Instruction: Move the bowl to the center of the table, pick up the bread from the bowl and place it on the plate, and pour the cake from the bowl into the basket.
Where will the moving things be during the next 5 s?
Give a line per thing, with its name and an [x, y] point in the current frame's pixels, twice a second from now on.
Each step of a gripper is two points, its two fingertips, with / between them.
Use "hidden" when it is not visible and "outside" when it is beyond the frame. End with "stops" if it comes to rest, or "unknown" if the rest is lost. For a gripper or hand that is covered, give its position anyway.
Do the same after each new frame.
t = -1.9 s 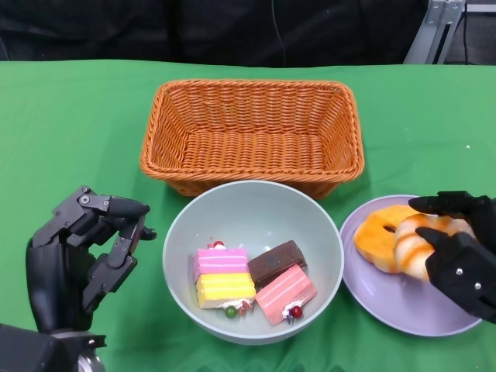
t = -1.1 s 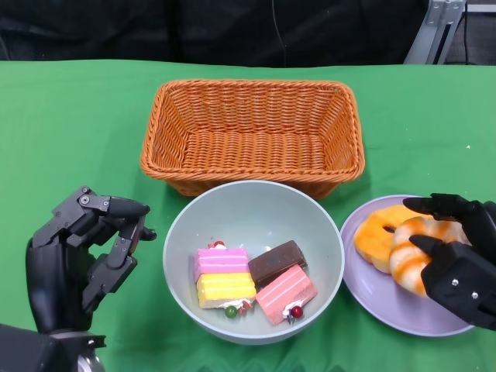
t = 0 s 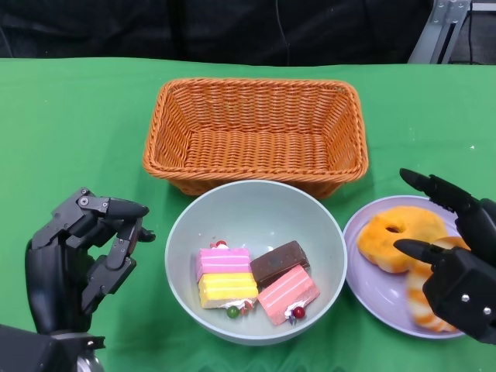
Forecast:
left black gripper: [140, 218]/[148, 210] [139, 219]/[147, 210] [143, 223]/[154, 211] [148, 228]/[162, 213] [160, 252]/[184, 225] [178, 287]/[215, 244] [179, 309]/[218, 271] [175, 327]/[214, 300] [173, 343]/[212, 324] [176, 352]/[216, 331] [178, 361]/[219, 337]
right black gripper: [394, 244]/[400, 171] [391, 216]/[394, 147] [390, 207]/[391, 162] [389, 202]/[388, 186] [390, 190]/[388, 184] [392, 173]/[389, 165] [389, 171]/[386, 163] [384, 173]/[382, 165] [380, 175]/[378, 168] [375, 180]/[372, 172] [370, 184]/[367, 177]

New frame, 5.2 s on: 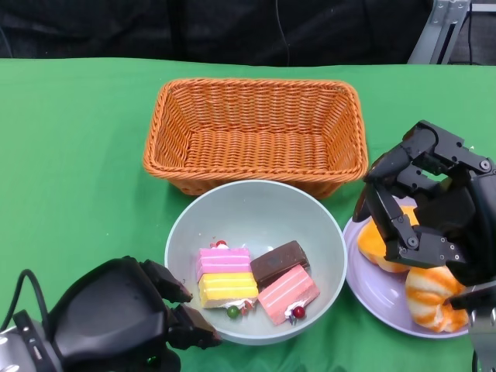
chocolate cake slice: [278, 263] [278, 253] [278, 253] stops
salmon pink cake slice: [288, 295] [289, 284] [289, 283] [289, 284] stops
left black gripper: [179, 364]/[220, 340] [183, 363]/[223, 335] [177, 355]/[221, 322] [175, 354]/[219, 322] [177, 339]/[226, 298] [177, 342]/[226, 298] [180, 342]/[225, 300] [176, 343]/[222, 304] [178, 343]/[224, 307] [198, 343]/[241, 309] [201, 340]/[239, 312]
right black gripper: [368, 186]/[364, 179] [366, 189]/[361, 181] [364, 189]/[360, 181] [362, 192]/[357, 183] [359, 194]/[355, 187] [357, 196]/[353, 188] [353, 198]/[350, 190] [350, 199]/[346, 191] [346, 200]/[342, 193] stops

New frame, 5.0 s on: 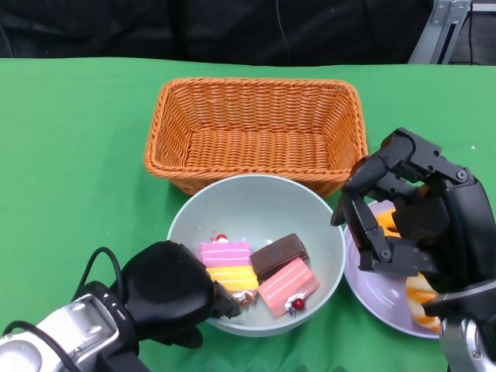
pale blue bowl: [257, 255] [259, 253] [261, 252] [262, 248] [256, 224] [254, 200] [255, 179] [248, 134] [257, 100] [270, 76] [278, 59]
chocolate cake slice: [280, 257] [282, 256] [283, 255] [283, 252] [276, 229] [279, 204] [283, 183] [276, 135] [287, 96] hidden hidden
salmon pink cake slice: [289, 288] [291, 286] [292, 285] [292, 281] [288, 257] [292, 232] [297, 211] [292, 158] [304, 110] hidden hidden
yellow cake slice: [230, 284] [232, 283] [234, 281] [234, 277] [229, 254] [231, 233] [235, 216] [227, 187] hidden hidden hidden
magenta cake slice: [225, 255] [227, 253] [228, 252] [228, 248] [221, 228] [222, 206] [222, 188] [216, 151] [233, 126] hidden hidden
orange wicker basket: [254, 136] [254, 136] [254, 136] [254, 135] [255, 130] stops
left black gripper: [201, 340]/[239, 312] [206, 334]/[237, 312] [210, 328]/[236, 312] [213, 319]/[235, 306] [211, 296]/[230, 278] [213, 278]/[229, 257] [213, 261]/[230, 238] [209, 213]/[221, 181] [221, 170]/[224, 125] [241, 142]/[236, 92] [256, 118]/[243, 65]
right black gripper: [345, 196]/[342, 189] [345, 196]/[342, 189] [345, 196]/[342, 188] [346, 195]/[342, 188] [346, 193]/[343, 186] [348, 187]/[345, 180] [348, 184]/[345, 177] [341, 188]/[340, 180] [331, 196]/[330, 187] [322, 207]/[319, 199] [313, 217]/[309, 210]

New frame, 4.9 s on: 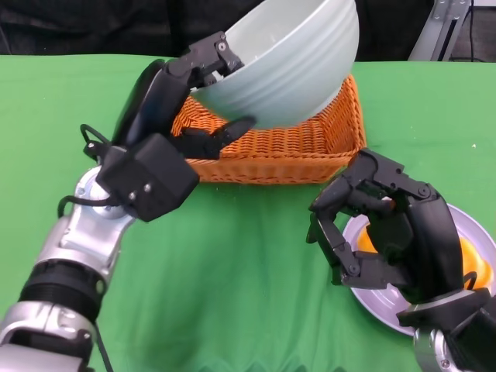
pale blue bowl: [279, 58] [275, 62] [271, 66] [279, 71] [286, 65] [296, 55] [299, 46] [297, 40] [283, 39] [273, 40] [272, 36]
chocolate cake slice: hidden hidden hidden hidden hidden hidden hidden [240, 131] [228, 132] stops
left black gripper: [255, 121]/[244, 67] [259, 104]/[240, 59] [263, 88]/[236, 50] [266, 86]/[239, 50] [271, 78]/[245, 42] [277, 61]/[250, 29] [273, 41]/[244, 20] [269, 29]/[238, 14] [259, 19]/[227, 12] [257, 8]/[224, 7] [270, 24]/[238, 5]
right black gripper: [314, 216]/[310, 208] [308, 221]/[304, 214] [303, 226]/[298, 219] [295, 231]/[290, 224] [291, 233]/[286, 226] [289, 236]/[285, 229] [287, 239]/[283, 232] [285, 241]/[282, 234] stops

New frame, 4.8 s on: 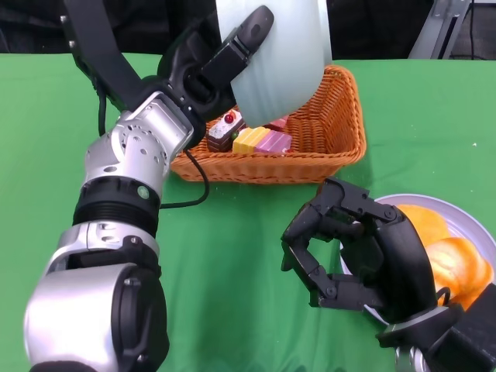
pale blue bowl: [273, 43] [271, 25] [243, 31] [233, 60] [195, 84] [172, 116] [172, 190] [200, 277] [190, 282] [184, 280] [192, 274]
left black gripper: [269, 9]/[235, 4] [272, 48]/[242, 8] [239, 89]/[228, 26] [199, 122]/[203, 71] [160, 160]/[170, 127] [137, 209]/[150, 192] [132, 282]/[145, 277] [146, 356]/[156, 350] [133, 361]/[146, 356] [133, 363]/[148, 359] [150, 361]/[173, 349]
right black gripper: [284, 244]/[281, 238] [284, 244]/[282, 238] [285, 243]/[282, 237] [287, 243]/[284, 237] [297, 229]/[292, 222] [301, 222]/[295, 215] [305, 221]/[299, 215] [306, 222]/[301, 215] [304, 223]/[298, 216] [301, 225]/[295, 218] [298, 228]/[292, 221]

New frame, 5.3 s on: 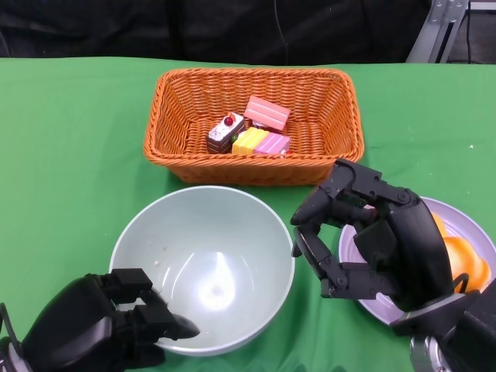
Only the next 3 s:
left black gripper: [164, 357]/[198, 332] [159, 370]/[208, 308] [159, 337]/[200, 257] [170, 235]/[170, 159] [194, 247]/[204, 235] [207, 253]/[221, 280] [201, 250]/[211, 279]
right black gripper: [297, 229]/[291, 222] [295, 231]/[290, 224] [295, 232]/[291, 226] [295, 235]/[291, 228] [308, 237]/[301, 230] [323, 240]/[315, 234] [340, 243]/[332, 241]

